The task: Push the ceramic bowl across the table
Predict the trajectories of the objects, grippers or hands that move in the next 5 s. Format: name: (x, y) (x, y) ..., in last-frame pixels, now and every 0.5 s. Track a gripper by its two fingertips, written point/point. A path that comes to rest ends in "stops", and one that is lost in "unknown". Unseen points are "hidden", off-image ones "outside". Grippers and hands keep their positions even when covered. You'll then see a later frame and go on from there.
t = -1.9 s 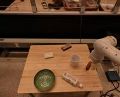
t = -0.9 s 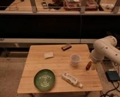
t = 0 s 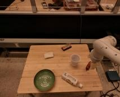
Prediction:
robot's right gripper: (91, 68)/(88, 57) (80, 65)/(77, 55) (71, 67)/(69, 62) (61, 68)/(60, 67) (61, 68)/(61, 67) (57, 67)/(56, 66) (48, 67)/(48, 66) (44, 72)/(43, 71) (41, 75)/(41, 75) (41, 76)/(41, 75) (40, 75)/(39, 75)

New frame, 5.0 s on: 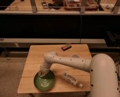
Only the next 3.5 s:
green ceramic bowl: (44, 80) (43, 77) (41, 72) (38, 68) (36, 63) (35, 61) stops
robot's right gripper: (40, 75)/(39, 75) (39, 72)/(39, 72) (39, 67)/(38, 67) (37, 64)/(36, 63) (34, 59)/(33, 59) (33, 55)/(32, 55) (38, 57)/(38, 57) (47, 61)/(44, 60)

